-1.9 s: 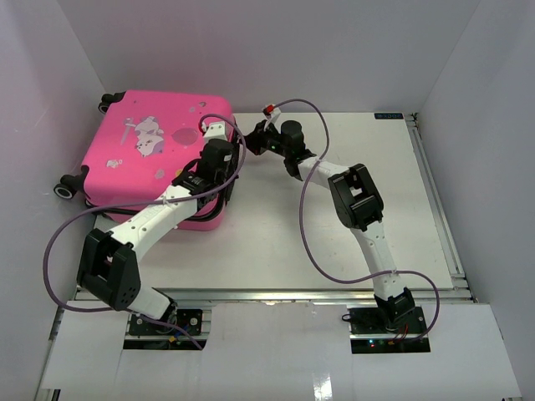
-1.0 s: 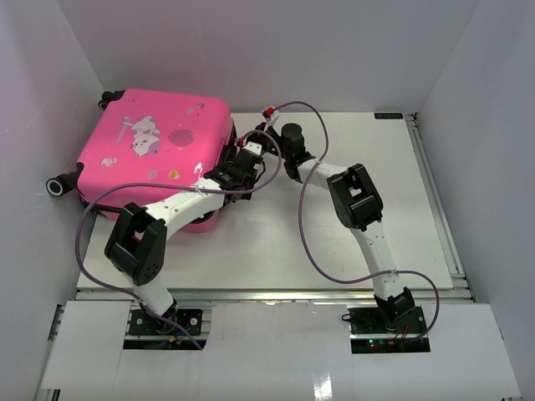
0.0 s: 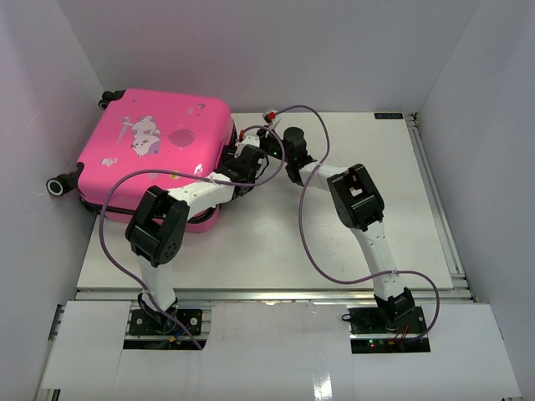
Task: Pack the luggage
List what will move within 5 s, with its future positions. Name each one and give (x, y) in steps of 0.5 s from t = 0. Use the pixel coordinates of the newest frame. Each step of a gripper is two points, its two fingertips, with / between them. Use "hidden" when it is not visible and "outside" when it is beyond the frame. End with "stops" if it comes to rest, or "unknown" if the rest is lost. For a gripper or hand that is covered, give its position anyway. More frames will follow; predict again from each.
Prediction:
pink hard-shell suitcase: (152, 158) (152, 163) (157, 176) (159, 182) (160, 183) (160, 183) (159, 183) stops
robot's left gripper: (227, 174)/(237, 176) (231, 184)/(231, 184) (233, 217)/(235, 218) (233, 229)/(234, 229) stops
robot's right gripper: (241, 144)/(241, 144) (245, 151)/(245, 151) (258, 158)/(258, 158) (262, 151)/(264, 150) (264, 184)/(267, 172) (250, 184)/(253, 170) (249, 181)/(252, 171) (247, 181)/(252, 169) (247, 181)/(250, 172) (248, 182)/(249, 180) (251, 179)/(252, 179)

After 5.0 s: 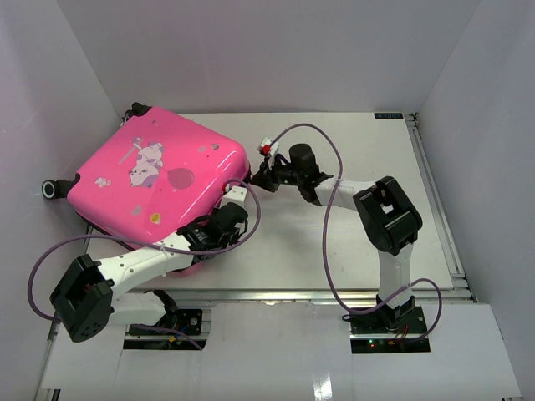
pink hard-shell suitcase: (155, 185) (155, 185) (156, 185) (156, 185) (158, 184) (160, 183) (171, 181) (179, 179) (181, 175) (169, 176) (170, 174)
robot's left gripper: (232, 229)/(233, 230) (232, 230)/(234, 230) (233, 231)/(235, 232) (235, 230)/(237, 230) (239, 225)/(241, 225) (241, 221)/(243, 221) (260, 203)/(261, 204) (270, 189)/(271, 190) (270, 177)/(293, 186) (252, 185)/(277, 195) (263, 179)/(286, 188)
robot's right gripper: (251, 179)/(252, 179) (253, 169)/(253, 169) (244, 159)/(244, 158) (239, 156)/(239, 156) (236, 152)/(236, 151) (239, 148)/(244, 143) (303, 127)/(317, 126) (320, 150)/(338, 150) (332, 172)/(354, 173) (340, 185)/(364, 187) (342, 193)/(367, 194)

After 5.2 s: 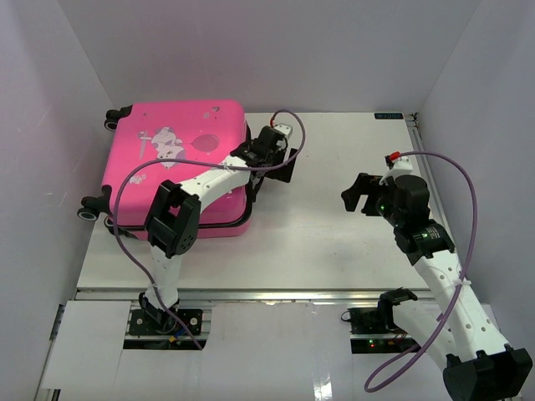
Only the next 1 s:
robot's left gripper: (266, 168)/(289, 175) (260, 161)/(284, 167) (254, 138)/(280, 144)

